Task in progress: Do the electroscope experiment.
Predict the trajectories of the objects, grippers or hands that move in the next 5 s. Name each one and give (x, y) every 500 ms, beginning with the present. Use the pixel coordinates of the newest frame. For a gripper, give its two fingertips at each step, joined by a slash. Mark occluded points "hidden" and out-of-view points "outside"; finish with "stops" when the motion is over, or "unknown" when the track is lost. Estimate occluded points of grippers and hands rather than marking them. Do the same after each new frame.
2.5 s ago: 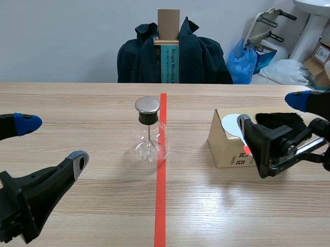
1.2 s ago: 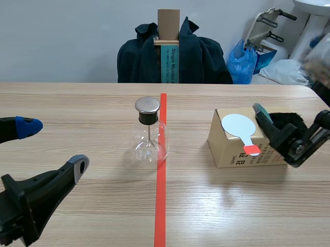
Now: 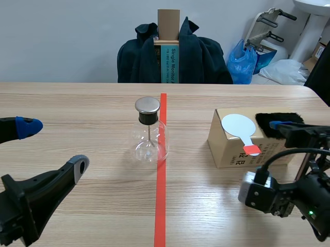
white round paddle with red-taped handle: (241, 131) (241, 131) (241, 131) (241, 129) (263, 89) hidden hidden hidden (206, 28) (183, 77) (162, 93)
robot's left gripper: (39, 128)/(81, 157) (39, 128)/(81, 157) (39, 128)/(81, 157) (39, 128)/(81, 157) (38, 128)/(80, 156) (34, 126)/(77, 152) (34, 128)/(77, 155) (40, 126)/(58, 141) (82, 145)/(82, 145) (123, 140)/(123, 140) (120, 142)/(120, 142)
robot's right gripper: (259, 166)/(273, 124) (242, 161)/(256, 120) (246, 148)/(254, 124) (250, 137)/(250, 136) (306, 69)/(306, 68) outside outside outside (201, 56)/(202, 55) (192, 92)/(192, 92) (180, 101)/(180, 101)

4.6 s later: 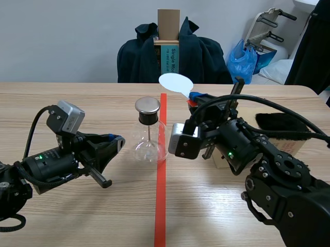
white round paddle with red-taped handle: (178, 87) (158, 95) (166, 93) (174, 91) (183, 90) (167, 94) (162, 96) (165, 96) (180, 82) (216, 47) hidden
robot's right gripper: (191, 96)/(191, 96) (174, 103)/(174, 103) (169, 106)/(169, 105) (180, 102)/(180, 101) (195, 98)/(195, 98) (187, 100)/(188, 100) (172, 108)/(172, 108) (171, 109)/(171, 109) (193, 102)/(193, 101) (214, 87)/(214, 87) outside

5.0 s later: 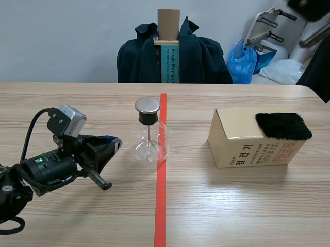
white round paddle with red-taped handle: hidden hidden (329, 41) (308, 72) (288, 103) (271, 127) (269, 127) (267, 126) (271, 126) (279, 126) (287, 126)
robot's left gripper: (118, 142)/(118, 142) (63, 133)/(82, 143) outside/(22, 153) outside outside outside outside outside outside outside outside
robot's right gripper: outside outside outside (311, 127)/(312, 127) (290, 139)/(290, 139) (288, 138)/(288, 138) (284, 138)/(285, 138) (303, 136)/(303, 135) (282, 138)/(282, 137) (307, 139)/(308, 138) (297, 139)/(297, 139)

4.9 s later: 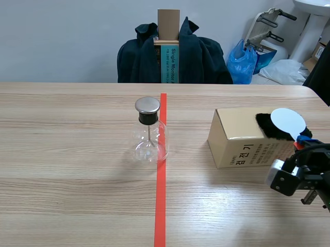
white round paddle with red-taped handle: (289, 126) (282, 126) hidden hidden hidden hidden (184, 88) (174, 91) (164, 97) (156, 101) (175, 96)
robot's left gripper: outside outside outside (52, 154)/(57, 161) (106, 149)/(106, 149) (116, 150)/(116, 150) (121, 150)/(121, 150) stops
robot's right gripper: (299, 139)/(300, 138) (298, 135)/(298, 134) outside outside outside (232, 5)/(232, 4) (198, 98)/(198, 97) (193, 100)/(193, 99) (178, 108)/(178, 107) (171, 111)/(172, 110) (187, 105)/(187, 104)

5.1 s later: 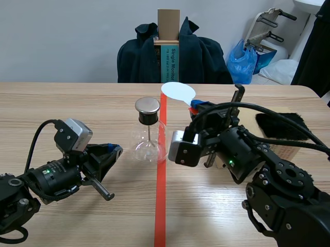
white round paddle with red-taped handle: (180, 95) (185, 94) (169, 100) (155, 105) (156, 102) (185, 93) (186, 92) (160, 100) stops
robot's right gripper: (192, 104)/(193, 103) (200, 103)/(200, 102) (181, 109)/(181, 108) (170, 115)/(170, 114) (173, 111)/(173, 111) (199, 101)/(199, 100) (204, 100)/(205, 99) (173, 110)/(174, 110) stops

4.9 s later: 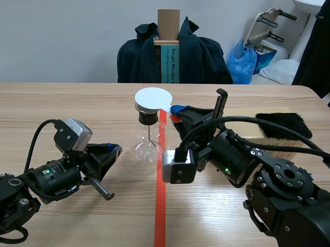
white round paddle with red-taped handle: (156, 101) (166, 98) (176, 94) (184, 91) (187, 91) (170, 96) (153, 101) (168, 96) (184, 91) (179, 92) (159, 100)
robot's right gripper: (173, 111)/(173, 110) (173, 111)/(173, 110) (174, 110)/(174, 109) (202, 99)/(202, 98) (204, 99)/(204, 98) (174, 109)/(175, 108) (170, 111)/(170, 111) (183, 105)/(183, 104) (206, 98)/(206, 98) (197, 100)/(197, 100) (174, 109)/(174, 108)

